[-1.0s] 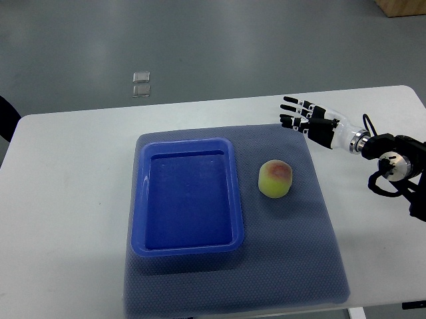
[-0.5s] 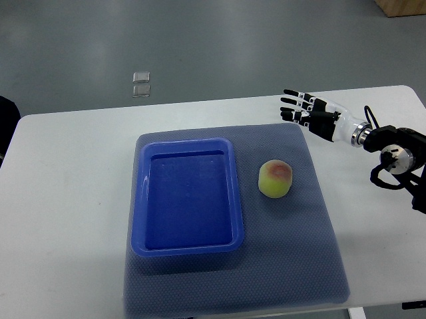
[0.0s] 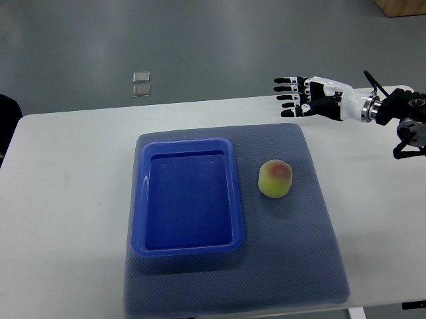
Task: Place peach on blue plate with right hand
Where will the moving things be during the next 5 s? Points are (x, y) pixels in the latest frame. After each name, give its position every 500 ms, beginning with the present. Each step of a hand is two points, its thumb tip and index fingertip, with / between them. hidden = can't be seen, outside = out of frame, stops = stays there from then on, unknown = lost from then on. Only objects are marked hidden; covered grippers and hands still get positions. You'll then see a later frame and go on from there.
yellow-red peach: (275, 179) (275, 179) (275, 179) (275, 179) (274, 178) (265, 156) (211, 126) (166, 171) (181, 190) (186, 193) (186, 195)
black and white robot hand: (297, 112)/(281, 114) (272, 161)/(255, 128) (280, 187)/(245, 151) (285, 197)/(252, 163) (283, 195)/(256, 168) (274, 174)/(245, 147) (225, 144)/(186, 120) (182, 187)/(143, 167) (195, 206)/(161, 185) (199, 198)/(167, 172) (203, 171)/(178, 139)

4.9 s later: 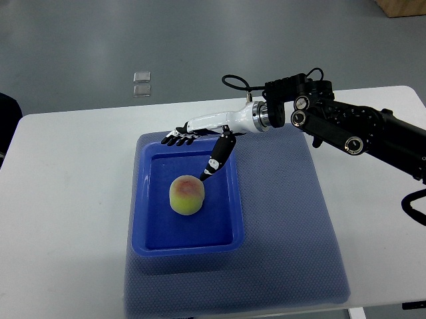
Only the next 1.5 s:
black and white robot hand: (201, 179)/(170, 145) (219, 140)/(210, 119) (267, 119)/(249, 117) (274, 120)/(254, 119)

